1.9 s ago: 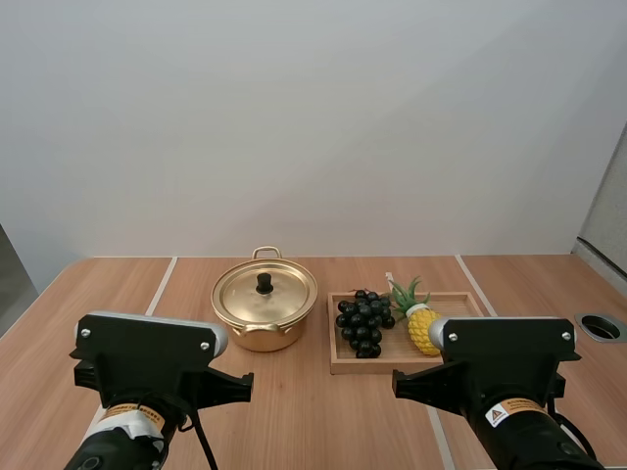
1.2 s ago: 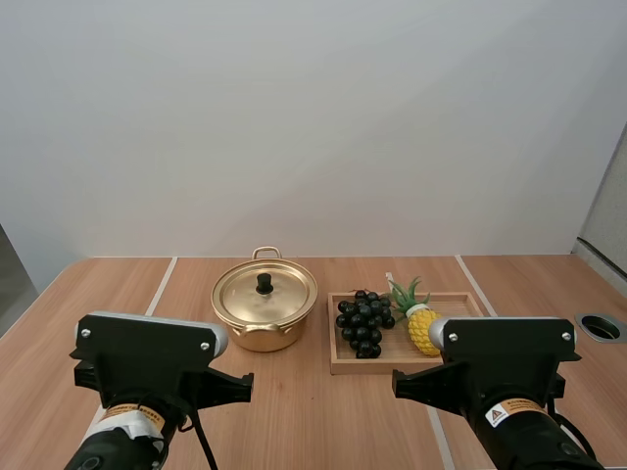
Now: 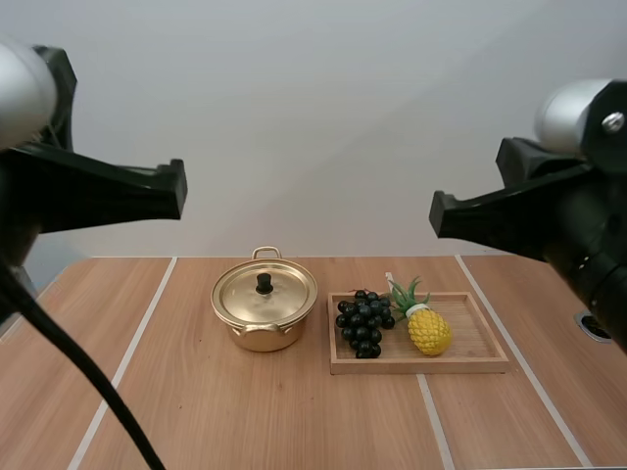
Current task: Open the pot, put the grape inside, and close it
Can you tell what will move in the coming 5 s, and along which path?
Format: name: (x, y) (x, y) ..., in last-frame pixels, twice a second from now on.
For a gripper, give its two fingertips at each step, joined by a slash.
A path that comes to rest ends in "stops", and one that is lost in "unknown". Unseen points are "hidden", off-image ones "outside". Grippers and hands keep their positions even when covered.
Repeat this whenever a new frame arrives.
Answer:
robot's left gripper: (47, 67)/(47, 67) outside (40, 8)/(40, 8) (168, 109)/(168, 109) (176, 109)/(214, 120) (214, 184)/(261, 202) (243, 254)/(280, 273) (253, 254)/(288, 272) (254, 265)/(287, 282) (253, 273)/(286, 290) (263, 278)/(275, 285)
robot's right gripper: (507, 151)/(507, 151) (579, 23)/(579, 23) (541, 42)/(541, 42) (460, 130)/(460, 130) (441, 148)/(463, 145) (419, 162)/(477, 153) (416, 170)/(474, 161) stops

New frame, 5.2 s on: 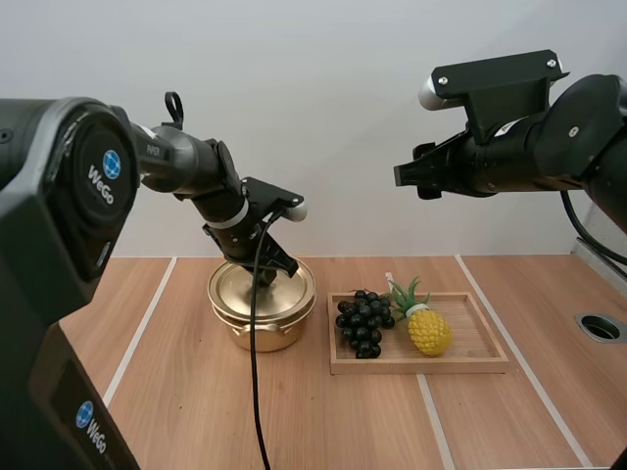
gold pot lid with black knob: (262, 287) (249, 142) hidden hidden hidden hidden hidden hidden hidden hidden hidden
robot's left gripper: (262, 271)/(274, 278) (245, 121)/(261, 131) outside outside outside outside outside outside outside outside outside
robot's right gripper: (415, 171)/(473, 163) (415, 174)/(472, 165) (381, 225)/(430, 225) (356, 239)/(397, 244) (345, 284)/(383, 287) (347, 300)/(386, 295) (342, 307)/(381, 299) (345, 315)/(383, 306) (344, 323)/(383, 314) (348, 321)/(378, 315) (351, 315)/(375, 310)

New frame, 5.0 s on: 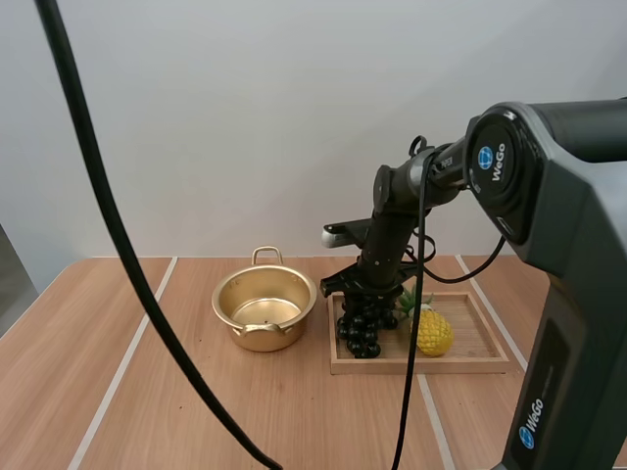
bunch of dark grapes: (364, 323) (364, 303) (363, 282) (327, 256) (291, 230) (275, 245) (265, 269) (256, 291) (261, 304) stops
robot's right gripper: (351, 315)/(375, 310) (358, 292)/(373, 289) (361, 274)/(375, 271) (349, 219)/(363, 217) (289, 207)/(302, 203) (275, 236)/(287, 231) (262, 257)/(273, 253) (251, 286)/(261, 281) (254, 304)/(263, 299) (253, 309)/(265, 303) (241, 312)/(275, 294)

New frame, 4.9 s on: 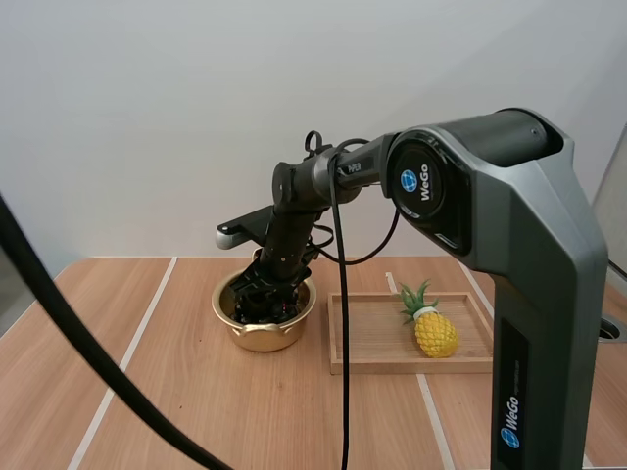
gold pot lid with black knob: hidden hidden hidden hidden hidden hidden hidden (238, 128) (242, 170) (248, 222) (257, 254)
robot's left gripper: outside outside outside outside outside outside outside (218, 26)/(237, 37) (243, 152)/(258, 161) (250, 204)/(262, 215) (256, 239)/(266, 249)
robot's right gripper: (242, 315)/(275, 297) (225, 266)/(263, 248) (229, 204)/(271, 185) (291, 135)/(337, 120) (370, 41)/(427, 28) outside outside outside outside outside outside

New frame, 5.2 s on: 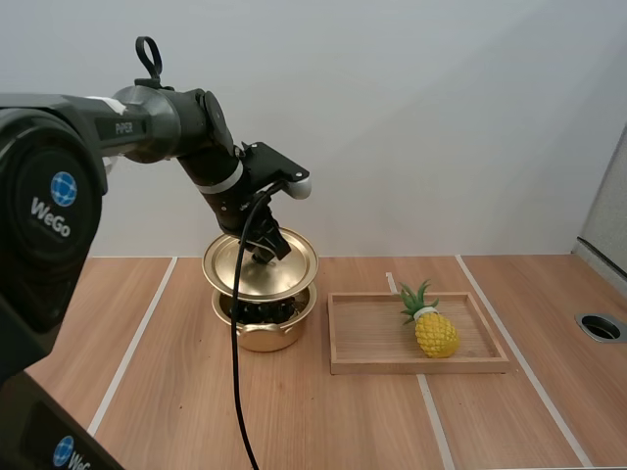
gold pot lid with black knob: (261, 263) (262, 273) (265, 275) (267, 279) (268, 288) (264, 287) (266, 288) stops
robot's left gripper: (262, 246)/(272, 256) (264, 257)/(274, 266) (269, 258)/(278, 267) (269, 263)/(279, 272) (271, 273)/(280, 281) (264, 273)/(273, 281) (267, 274)/(276, 282) (268, 280)/(277, 287) (269, 281)/(278, 288) (264, 281)/(289, 299) (258, 259)/(285, 279)

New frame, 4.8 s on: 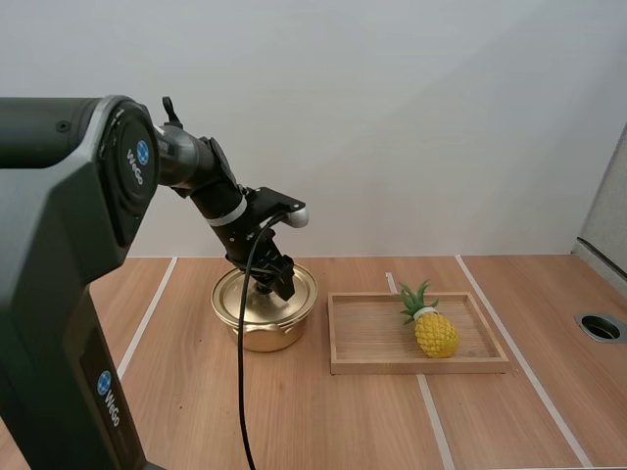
robot's left gripper: (264, 279)/(289, 297) (246, 192)/(275, 217) (213, 50)/(259, 82) outside outside outside outside outside (131, 238)/(131, 238) (166, 330)/(166, 330) (165, 337)/(165, 337)
robot's right gripper: outside outside outside outside outside outside outside outside (495, 223)/(495, 223) (458, 328)/(458, 328) (445, 349)/(445, 349)

